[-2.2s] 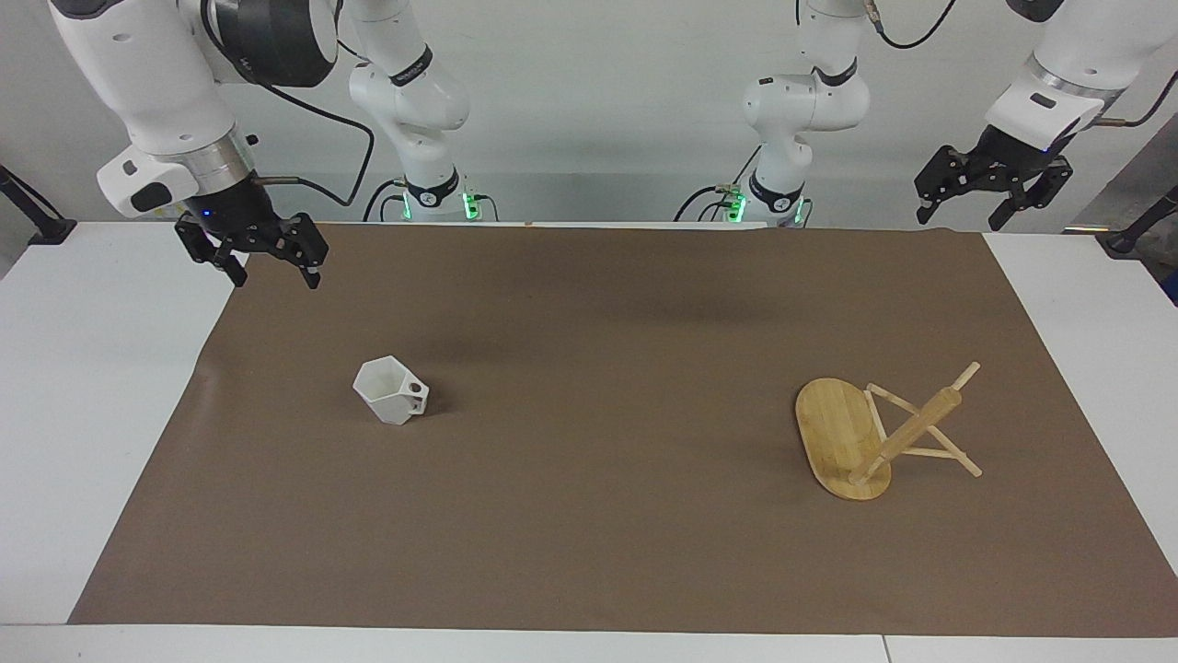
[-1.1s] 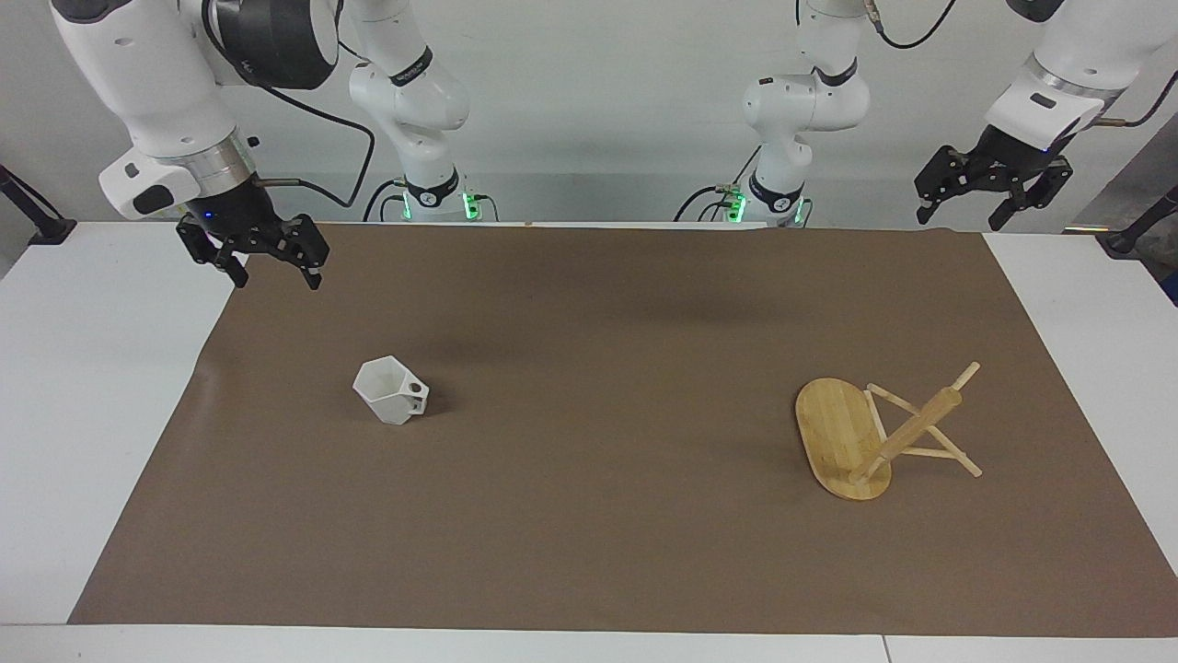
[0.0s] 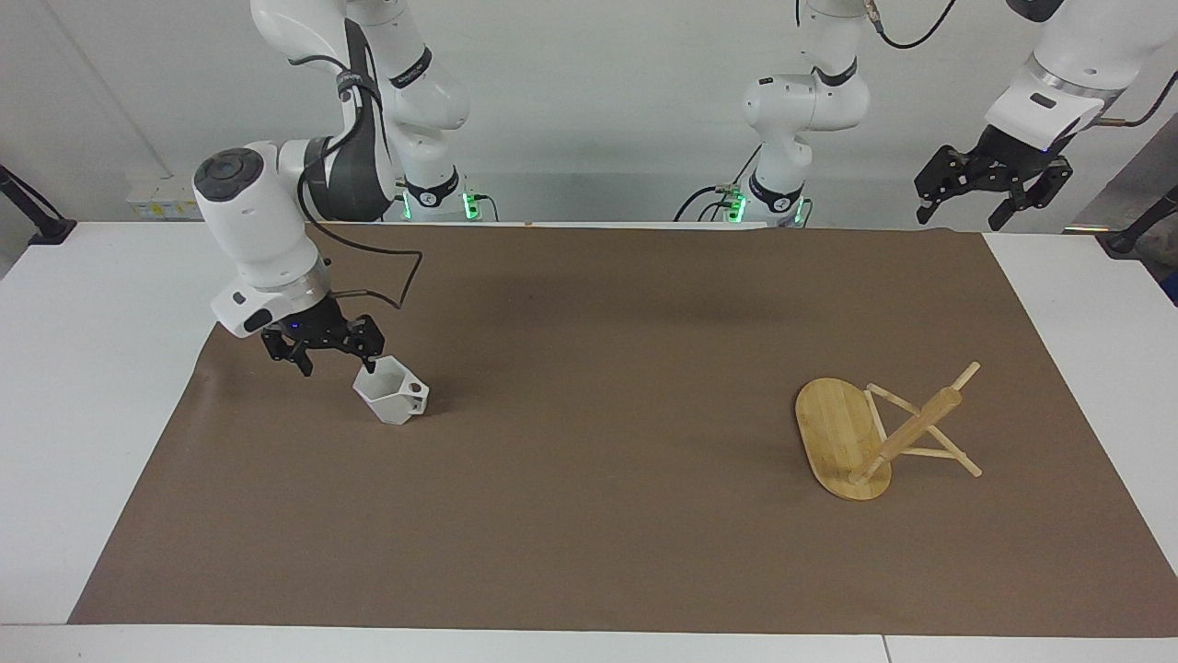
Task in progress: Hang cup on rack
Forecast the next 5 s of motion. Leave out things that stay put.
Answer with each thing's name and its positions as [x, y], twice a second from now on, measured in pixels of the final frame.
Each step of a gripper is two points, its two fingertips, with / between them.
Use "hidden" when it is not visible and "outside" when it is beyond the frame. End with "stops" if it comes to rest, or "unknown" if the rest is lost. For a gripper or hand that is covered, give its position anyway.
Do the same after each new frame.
white hexagonal cup: [390, 389] [390, 389] [390, 389] [401, 390] [431, 375] [526, 318] [669, 263] [739, 254] [737, 263] stops
robot's left gripper: [925, 218]/[992, 224] [925, 218]/[992, 224] [925, 218]/[992, 224] [925, 218]/[992, 224] [925, 218]/[992, 224] [924, 218]/[992, 224] [854, 218]/[917, 221] [792, 215]/[839, 214] [815, 252]/[831, 229] [847, 281]/[835, 242] [844, 293]/[823, 247]
robot's right gripper: [311, 372]/[369, 369] [337, 397]/[390, 393] [347, 398]/[384, 398] [370, 399]/[376, 399] [388, 381]/[394, 381] [492, 338]/[496, 336] [648, 279]/[653, 275] [707, 278]/[712, 274] stops

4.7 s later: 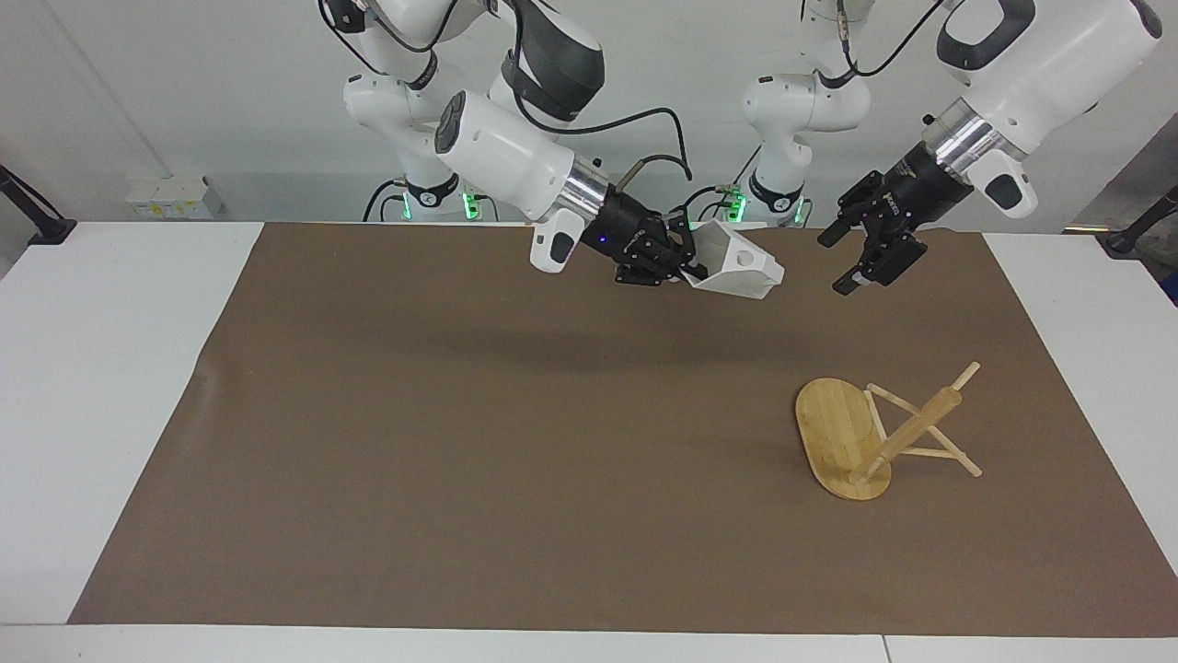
robot's left gripper: [841, 287]/[825, 244] [845, 297]/[820, 249] [811, 315]/[791, 260] [785, 303]/[769, 246] [765, 295]/[752, 237] [763, 295]/[750, 237] [771, 308]/[753, 250] [760, 302]/[747, 259] [764, 298]/[751, 255] [768, 293]/[755, 250] [770, 288]/[756, 245]

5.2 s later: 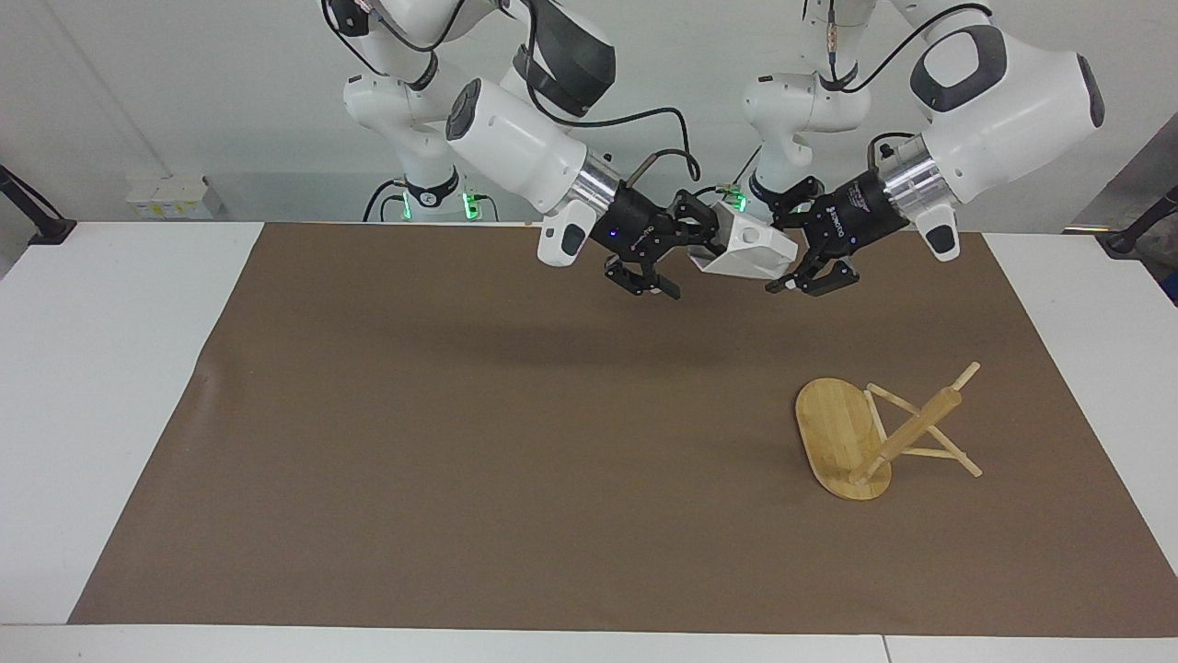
white hexagonal cup: [744, 245] [742, 242] [736, 238] [740, 243] [770, 273] [811, 321] [833, 350] [840, 361] [840, 367] [829, 374] [828, 389]
robot's left gripper: [770, 287]/[756, 244] [768, 285]/[754, 242] [765, 282]/[751, 239] [766, 283]/[752, 240] [801, 310]/[779, 267] [845, 346]/[808, 307] [853, 360]/[814, 327] [857, 367]/[817, 338] [852, 371]/[812, 344] [844, 375]/[803, 349] [842, 391]/[800, 367]
robot's right gripper: [680, 293]/[725, 258] [664, 302]/[714, 263] [614, 308]/[664, 268] [587, 309]/[636, 271] [411, 320]/[468, 307] [261, 308]/[332, 308] [233, 309]/[307, 311] [225, 291]/[297, 296] [224, 291]/[291, 299] [212, 285]/[281, 289] [223, 268]/[290, 272]

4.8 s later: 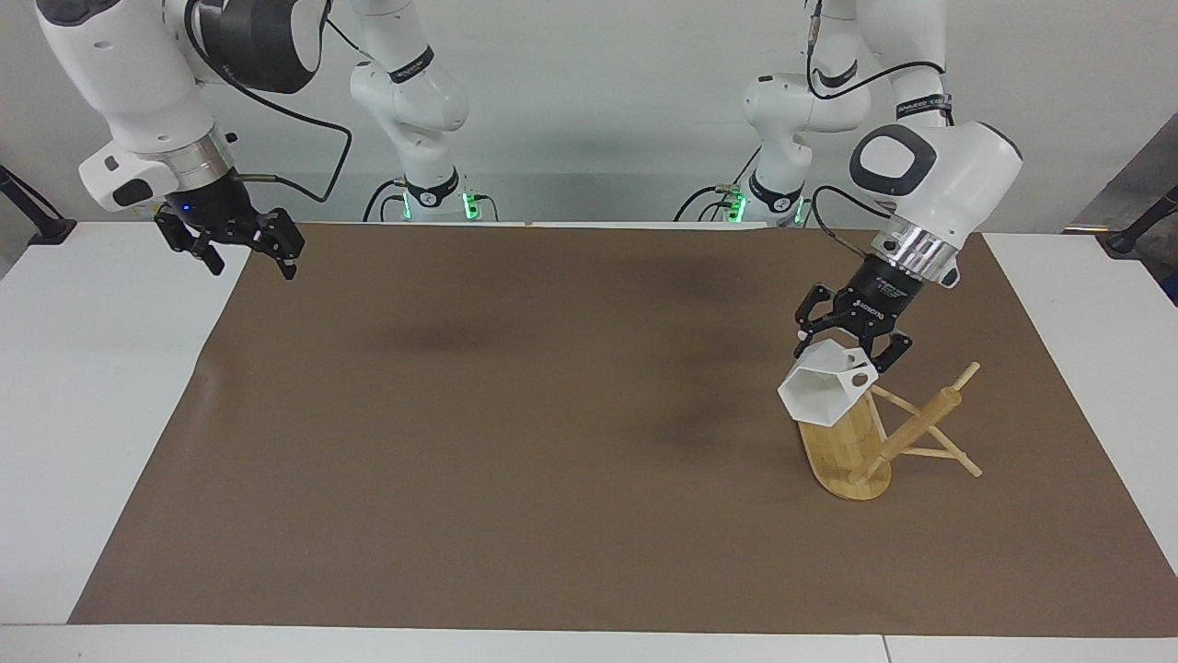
white hexagonal cup: [826, 383] [831, 396] [839, 402] [845, 405] [861, 412] [873, 423] stops
robot's left gripper: [840, 385]/[799, 360] [844, 399]/[802, 376] [850, 402]/[808, 380] [852, 403]/[811, 382] [878, 405]/[835, 386] [882, 400]/[825, 373] [882, 364]/[832, 326] [861, 319]/[851, 278] [860, 297]/[890, 273] [873, 275]/[933, 272] [894, 252]/[962, 258]

